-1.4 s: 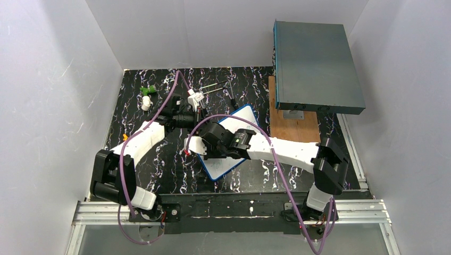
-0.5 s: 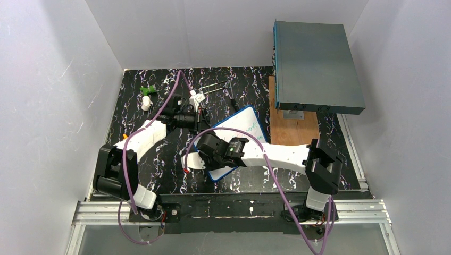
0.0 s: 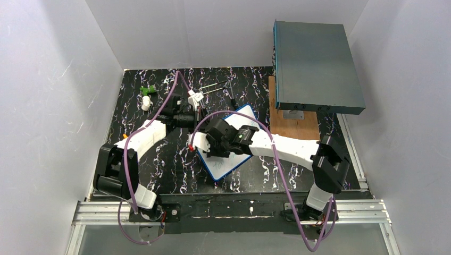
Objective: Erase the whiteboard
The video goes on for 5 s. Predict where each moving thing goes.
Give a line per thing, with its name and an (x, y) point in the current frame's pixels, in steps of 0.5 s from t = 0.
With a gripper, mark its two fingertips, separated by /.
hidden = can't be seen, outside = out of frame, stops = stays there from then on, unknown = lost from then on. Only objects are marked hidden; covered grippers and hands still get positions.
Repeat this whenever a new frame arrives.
blue-framed whiteboard: (230, 142) (225, 142) (219, 142) (214, 143) (213, 146) stops
yellow and black eraser: hidden hidden hidden (211, 160) (210, 164) (209, 165) (210, 162) (216, 155) (213, 169) (219, 161) (219, 165)
robot's left gripper: (215, 133)/(215, 133) (207, 138)/(207, 138) (200, 141)/(200, 141) (198, 144)/(198, 144) (197, 148)/(197, 147) (195, 149)/(195, 149) stops
robot's right gripper: (216, 152)/(216, 151) (214, 155)/(214, 154) (209, 165)/(209, 165) (213, 155)/(213, 155) (206, 172)/(206, 171) (211, 160)/(211, 160) (208, 165)/(208, 164) (216, 155)/(216, 155) (213, 168)/(213, 167) (219, 161)/(219, 160) (218, 169)/(218, 169)

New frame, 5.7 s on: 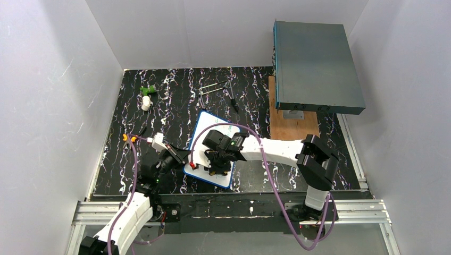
yellow and black eraser: (218, 173) (221, 165) (221, 166) (223, 155) (218, 160) (216, 163) (216, 158) (218, 151) (217, 155) (215, 171) (220, 163)
robot's right gripper: (217, 172)/(217, 172) (221, 165)/(220, 165) (220, 169)/(220, 169) (222, 155)/(222, 154) (220, 152)/(220, 152) (215, 163)/(215, 163) (221, 145)/(221, 145) (214, 157)/(214, 157) (218, 152)/(218, 152) (217, 167)/(217, 166) (219, 164)/(219, 163)

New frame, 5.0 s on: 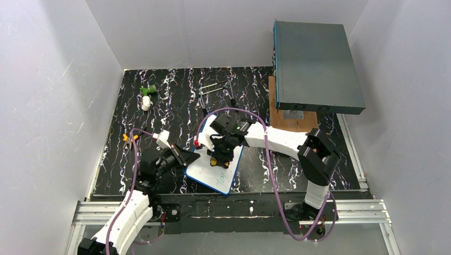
yellow and black eraser: (220, 163) (221, 161) (222, 163) (224, 161) (227, 156) (228, 151) (225, 153) (227, 152) (227, 156) (227, 155) (230, 148)
robot's right gripper: (219, 163)/(219, 163) (221, 159)/(221, 159) (222, 164)/(222, 163) (226, 155)/(227, 155) (227, 155)/(227, 154) (226, 153)/(226, 153) (226, 149)/(226, 149) (228, 150)/(228, 150) (225, 163)/(225, 163) (229, 150)/(229, 150) (225, 152)/(225, 152)

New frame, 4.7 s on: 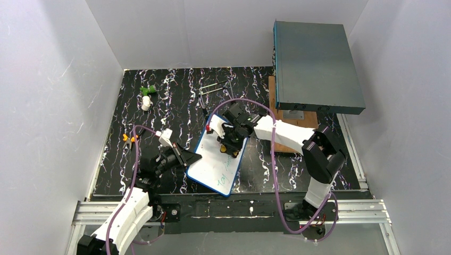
yellow and black eraser: (229, 151) (231, 146) (226, 153) (227, 150) (233, 141) (235, 139) (231, 147) (236, 142) (234, 144) (234, 141) (236, 138)
robot's right gripper: (228, 152)/(228, 152) (228, 148)/(228, 147) (222, 159)/(222, 159) (236, 136)/(236, 136) (230, 143)/(230, 143) (233, 140)/(234, 140) (230, 147)/(230, 146) (234, 147)/(234, 146) (237, 135)/(238, 135) (232, 143)/(233, 142) (236, 136)/(236, 136)

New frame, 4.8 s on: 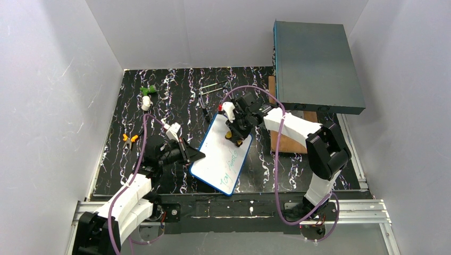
yellow and black eraser: (234, 139) (238, 136) (241, 133) (239, 135) (237, 137) (234, 134) (230, 128) (233, 124) (231, 127) (225, 127) (222, 127)
robot's right gripper: (234, 139)/(234, 138) (235, 141)/(235, 141) (239, 136)/(239, 136) (239, 138)/(239, 138) (243, 127)/(243, 127) (236, 138)/(236, 138) (235, 123)/(235, 122) (223, 136)/(223, 136) (233, 125)/(233, 125) (226, 128)/(226, 128) (221, 127)/(222, 127)

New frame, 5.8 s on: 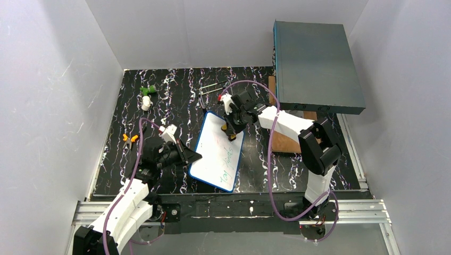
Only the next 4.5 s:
yellow and black eraser: (228, 132) (223, 136) (226, 134) (228, 133) (230, 132) (223, 133) (224, 130) (228, 126) (221, 122) (219, 120)
robot's right gripper: (228, 133)/(228, 132) (223, 136)/(223, 135) (233, 130)/(233, 129) (222, 137)/(222, 137) (232, 130)/(232, 130) (221, 134)/(221, 133) (226, 128)/(227, 128) (227, 125)/(227, 124) (219, 121)/(220, 120) (225, 119)/(225, 119)

